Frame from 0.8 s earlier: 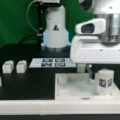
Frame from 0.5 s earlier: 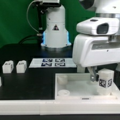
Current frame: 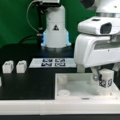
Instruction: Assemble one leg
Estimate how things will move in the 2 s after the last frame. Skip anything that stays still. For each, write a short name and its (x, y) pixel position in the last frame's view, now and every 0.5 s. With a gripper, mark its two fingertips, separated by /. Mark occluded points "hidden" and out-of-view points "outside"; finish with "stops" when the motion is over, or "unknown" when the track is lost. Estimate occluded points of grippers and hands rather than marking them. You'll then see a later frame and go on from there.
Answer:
white table leg with tags: (105, 82) (106, 82) (103, 82) (102, 81) (103, 80)
white square tabletop: (83, 87) (83, 86) (81, 85) (80, 85) (79, 86)
gripper: (99, 79)/(112, 76) (102, 78)/(110, 77) (101, 77)/(112, 79) (93, 77)/(103, 80) (87, 76)/(110, 81)

